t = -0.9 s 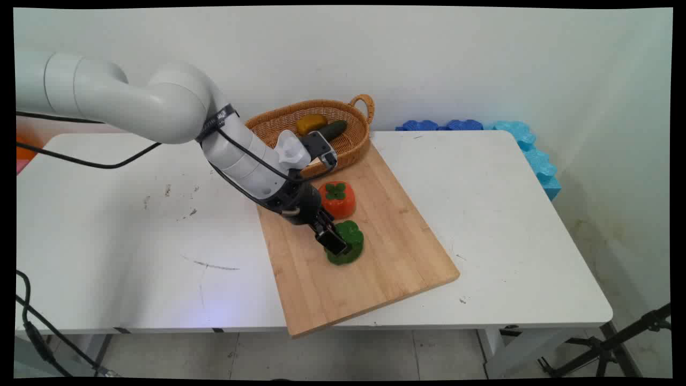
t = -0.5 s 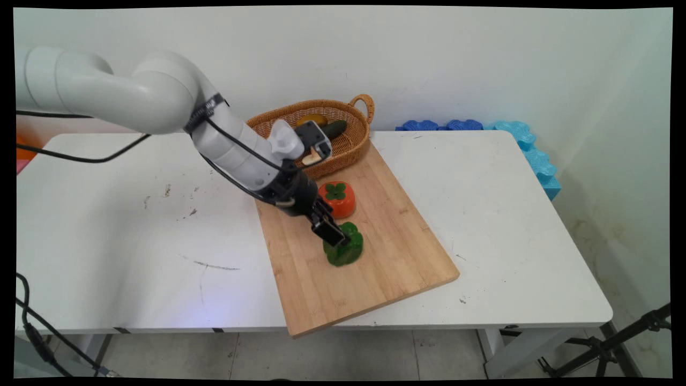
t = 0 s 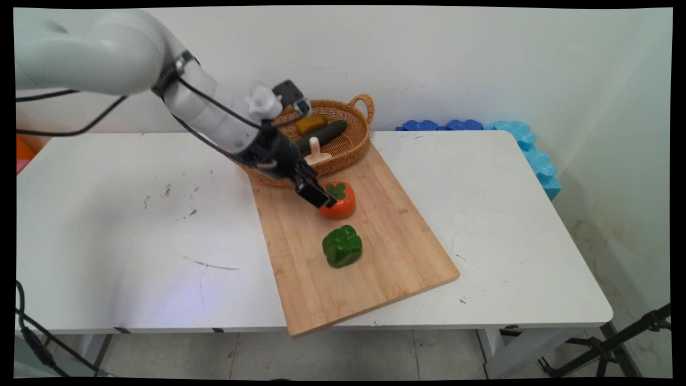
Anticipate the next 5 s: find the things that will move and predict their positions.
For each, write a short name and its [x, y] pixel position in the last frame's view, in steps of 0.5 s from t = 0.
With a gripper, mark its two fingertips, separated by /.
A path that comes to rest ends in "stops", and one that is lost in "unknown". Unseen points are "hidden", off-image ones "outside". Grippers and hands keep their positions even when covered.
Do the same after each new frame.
brown potato: [311, 124] [311, 124] [311, 124] [311, 124] [311, 124] [311, 124] [313, 124] [313, 120] [311, 108] [308, 113] [309, 144]
robot gripper: [326, 205]/[323, 187] [302, 160]/[302, 144] [293, 134]/[293, 121] [294, 126]/[294, 114] [300, 130]/[300, 119] [306, 134]/[306, 123] [310, 133]/[309, 122] [309, 128]/[309, 117] [305, 117]/[306, 104] [301, 122]/[303, 108] [300, 154]/[303, 138]

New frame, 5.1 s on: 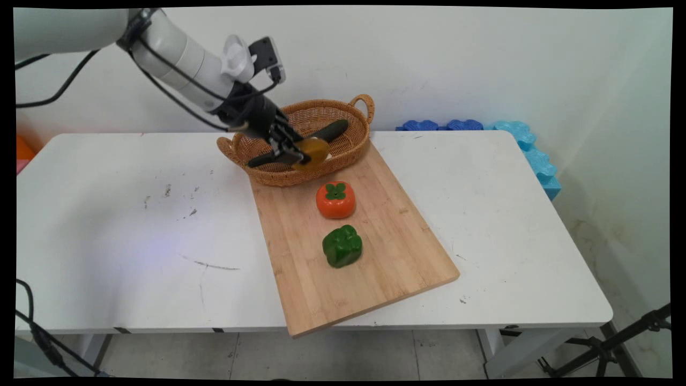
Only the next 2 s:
brown potato: [310, 153] [310, 196] [307, 225] [307, 241] [307, 251]
robot gripper: [300, 164]/[303, 147] [298, 205]/[303, 187] [296, 235]/[301, 216] [300, 250]/[302, 230] [307, 258]/[304, 237]

